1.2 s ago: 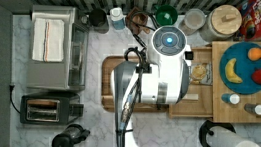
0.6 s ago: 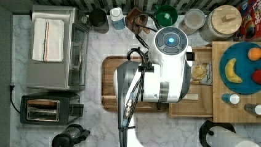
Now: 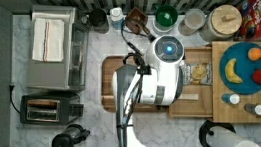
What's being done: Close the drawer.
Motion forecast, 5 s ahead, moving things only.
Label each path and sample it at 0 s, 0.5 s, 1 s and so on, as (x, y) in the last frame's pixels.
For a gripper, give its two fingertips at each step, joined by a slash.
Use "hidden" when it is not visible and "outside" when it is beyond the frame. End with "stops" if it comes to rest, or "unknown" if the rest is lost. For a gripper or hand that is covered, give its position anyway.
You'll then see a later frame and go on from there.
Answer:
wooden drawer with black handle: (190, 82) (190, 82) (190, 82) (190, 82) (190, 82) (190, 82) (193, 82) (201, 82) (212, 82) (228, 82) (232, 82)
small bag of chips: (195, 74) (195, 74) (195, 74) (195, 74) (195, 74) (195, 74) (197, 74) (204, 74) (209, 74) hidden hidden
flat beige packet: (187, 97) (187, 97) (187, 97) (187, 97) (187, 97) (187, 97) (189, 97) (196, 97) (201, 97) hidden hidden
gripper: (155, 73)/(142, 64) (144, 84)/(130, 80) (133, 76)/(129, 75) (137, 69)/(133, 70) (138, 74)/(135, 75) (144, 77)/(141, 77) (158, 81)/(155, 82) (166, 80)/(163, 81) (178, 76)/(175, 77) (195, 72)/(192, 73) (199, 74)/(196, 75)

